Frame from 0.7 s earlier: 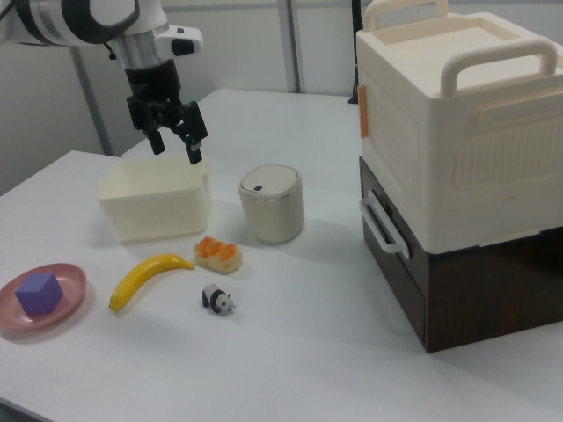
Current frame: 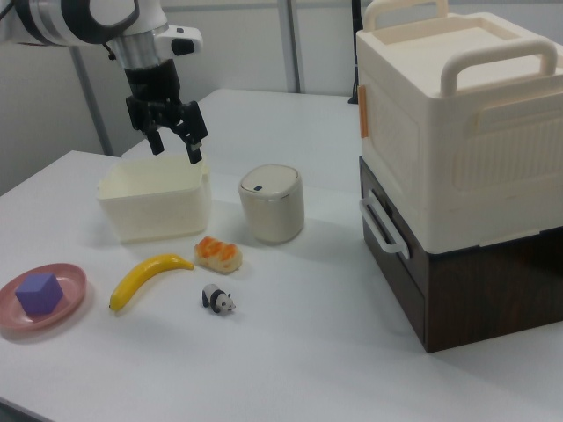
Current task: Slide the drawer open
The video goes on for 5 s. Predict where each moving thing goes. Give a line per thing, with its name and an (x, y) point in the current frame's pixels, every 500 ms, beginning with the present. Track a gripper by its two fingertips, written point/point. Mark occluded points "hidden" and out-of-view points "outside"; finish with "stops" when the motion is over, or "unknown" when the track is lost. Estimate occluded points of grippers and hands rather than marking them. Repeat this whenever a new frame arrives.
dark wooden drawer with white handle: (435, 225) (435, 225) (435, 225) (435, 225) (435, 225) (435, 225) (435, 225) (435, 225) (425, 227) (414, 230) (404, 232)
gripper: (197, 162)/(162, 154) (211, 163)/(168, 162) (278, 184)/(230, 192) (335, 200)/(290, 219) (376, 204)/(336, 229) (382, 218)/(354, 237) (379, 225)/(365, 235) (378, 227)/(372, 231) (375, 228)/(369, 232) (357, 232)/(351, 236) (344, 235)/(338, 238)

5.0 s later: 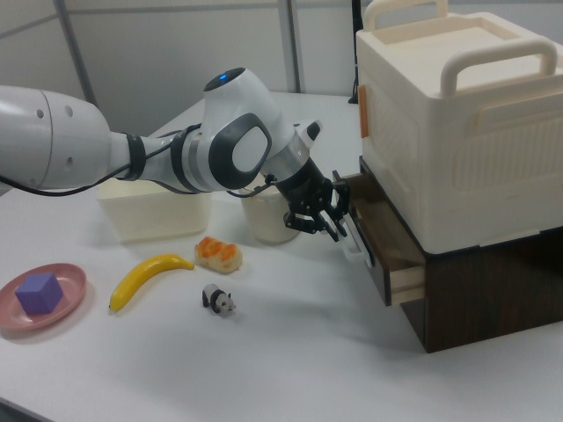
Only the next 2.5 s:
gripper: (345, 235)/(339, 238) (333, 237)/(327, 240) (328, 218)/(298, 234) (268, 182)/(228, 187) (203, 167)/(168, 160) unknown

